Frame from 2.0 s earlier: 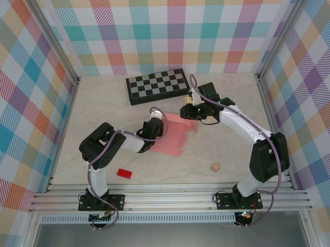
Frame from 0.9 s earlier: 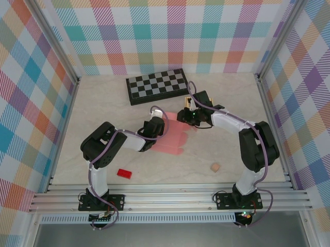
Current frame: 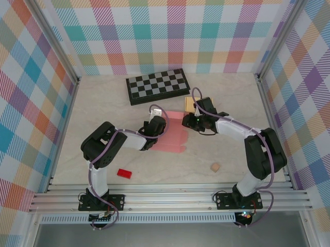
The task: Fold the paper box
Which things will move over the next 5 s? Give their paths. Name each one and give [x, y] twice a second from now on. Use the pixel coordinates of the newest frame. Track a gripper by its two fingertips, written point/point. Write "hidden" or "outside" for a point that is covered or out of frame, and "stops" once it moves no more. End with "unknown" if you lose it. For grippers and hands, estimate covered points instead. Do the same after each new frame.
robot's right gripper: [184, 123]/[188, 124] [191, 124]/[193, 126] [187, 124]/[189, 125] [181, 120]/[182, 120] [177, 119]/[178, 120] [180, 117]/[184, 119] [200, 106]/[207, 105] [199, 120]/[204, 115] [191, 127]/[194, 121] [187, 128]/[190, 123] [186, 128]/[189, 124]

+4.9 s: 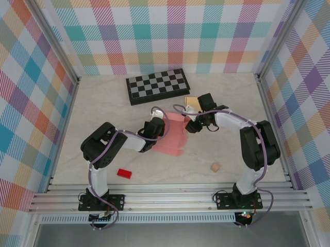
robot's right gripper: [186, 128]/[189, 124] [184, 126]/[186, 122] [183, 124]/[187, 120] [182, 122]/[187, 118] [181, 118]/[185, 115] [181, 115]/[184, 113] [182, 112]/[184, 112] [182, 113]/[187, 113] [180, 121]/[188, 119] stops

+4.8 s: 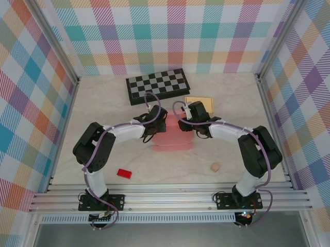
pink paper box: [173, 131] [173, 132] [173, 132] [173, 133] [174, 134] [174, 132] [173, 130] [171, 133] [170, 137] stops
robot's right gripper: [180, 123]/[187, 120] [183, 122]/[187, 120] [188, 118]/[190, 117] [189, 119]/[193, 118] [188, 119]/[189, 119] [186, 120]/[192, 121] [177, 122]/[189, 122] [188, 109]/[199, 111] [184, 118]/[191, 120] [185, 120]/[188, 121] [186, 120]/[190, 121]

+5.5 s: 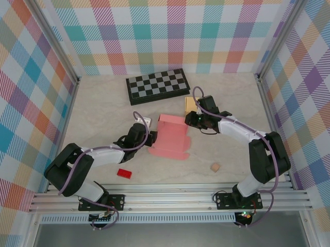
robot's left gripper: [145, 129]/[154, 131] [154, 125]/[162, 129] [155, 120]/[163, 124] [158, 117]/[160, 117] [157, 117]/[157, 117] [152, 121]/[159, 123] [146, 132]/[155, 135] [143, 124]/[152, 125] [148, 108]/[155, 106] [155, 115]/[157, 114] [156, 112]/[156, 112]

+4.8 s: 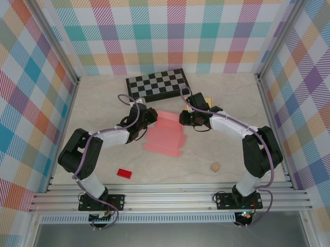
robot's left gripper: [156, 113]/[156, 113] [156, 112]/[156, 112] [143, 120]/[147, 118] [144, 131]/[151, 131] [148, 126]/[156, 129] [153, 123]/[160, 125] [155, 122]/[155, 123] [152, 121]/[153, 121] [153, 119]/[154, 119] [149, 123]/[156, 124] [141, 131]/[150, 133]

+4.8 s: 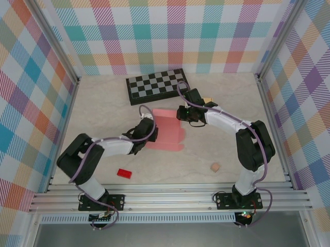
pink paper box: [165, 130] [165, 130] [165, 130] [165, 130] [165, 130] [166, 129] [174, 125] [204, 114] [208, 124] [191, 128] [184, 128]
robot's left gripper: [145, 127]/[154, 129] [138, 129]/[146, 130] [133, 136]/[142, 135] [126, 136]/[136, 135] [126, 138]/[135, 137] [125, 140]/[135, 138] [121, 133]/[132, 131] [108, 131]/[120, 128] [99, 139]/[111, 137] [96, 143]/[109, 141] [111, 138]/[122, 136]
robot's right gripper: [179, 116]/[182, 116] [179, 116]/[182, 116] [178, 116]/[185, 117] [182, 115]/[191, 115] [182, 132]/[188, 133] [180, 135]/[181, 135] [187, 118]/[188, 118] [208, 104]/[209, 104] [203, 115]/[202, 114] [171, 125]/[166, 115] [201, 116]/[211, 101]

